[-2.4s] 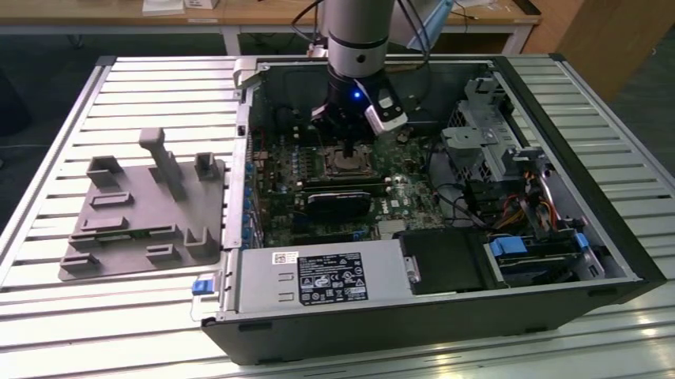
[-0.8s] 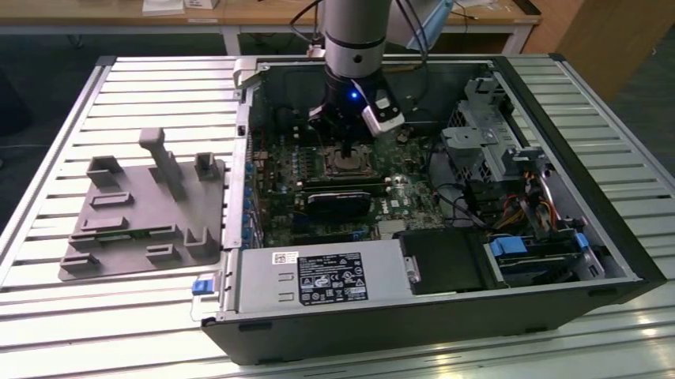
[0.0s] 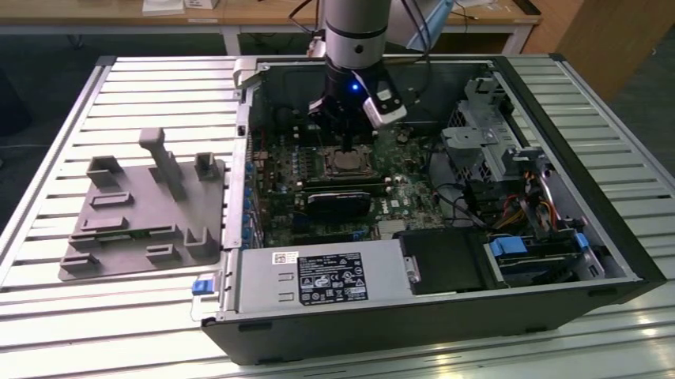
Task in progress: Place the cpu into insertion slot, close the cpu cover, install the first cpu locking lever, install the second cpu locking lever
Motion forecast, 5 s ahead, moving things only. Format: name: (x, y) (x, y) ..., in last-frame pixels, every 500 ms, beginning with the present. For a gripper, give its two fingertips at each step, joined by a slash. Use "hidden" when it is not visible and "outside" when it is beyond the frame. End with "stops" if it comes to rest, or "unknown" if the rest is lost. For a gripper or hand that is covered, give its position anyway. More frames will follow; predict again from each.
gripper: (346, 153)/(346, 153) (346, 151)/(346, 151) (347, 150)/(346, 150) (347, 150)/(346, 150) (346, 150)/(346, 150) (342, 150)/(342, 150) (335, 150)/(335, 150) (334, 149)/(334, 149) (335, 145)/(335, 145) stops

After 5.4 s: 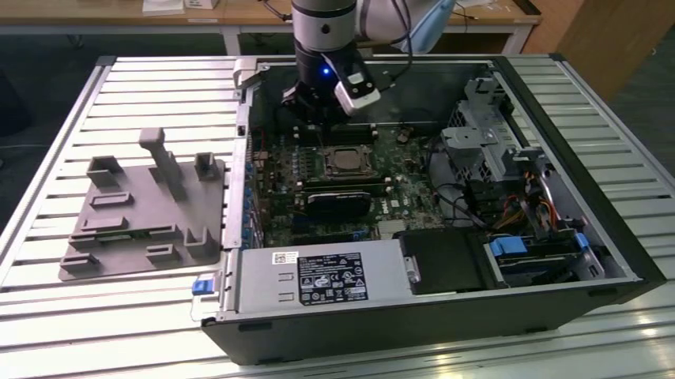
first metal CPU locking lever: (319, 136) (319, 136) (319, 136) (319, 136) (319, 136) (319, 136) (319, 136) (319, 136) (321, 135) (327, 135) (338, 138)
gripper: (329, 143)/(328, 143) (323, 143)/(323, 143) (316, 143)/(316, 143) (312, 140)/(312, 140) (309, 135)/(309, 135) (307, 129)/(307, 129) (306, 127)/(306, 127) (309, 127)/(309, 127) (314, 127)/(314, 127) (323, 127)/(323, 127) (328, 127)/(328, 127)

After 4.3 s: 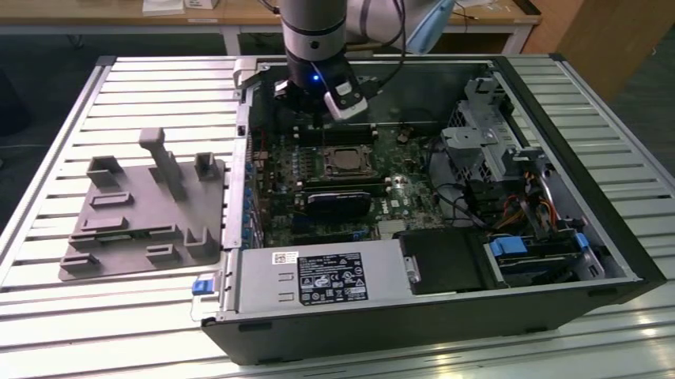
first metal CPU locking lever: (323, 134) (334, 137) (341, 139) stops
gripper: (320, 127)/(319, 127) (328, 127)/(328, 127) (328, 127)/(328, 127) (331, 128)/(331, 128) (336, 127)/(336, 127) (340, 128)/(340, 128) (342, 129)/(342, 129) (342, 132)/(342, 132) (346, 133)/(346, 133) (349, 135)/(349, 135) (350, 137)/(350, 137)

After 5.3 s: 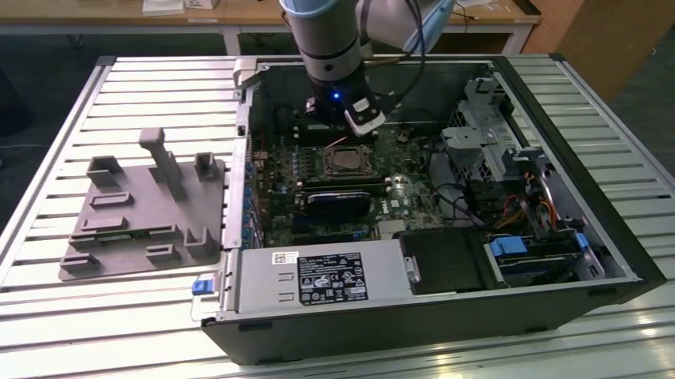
second metal CPU locking lever: (363, 160) (361, 160) (357, 162) (350, 164) stops

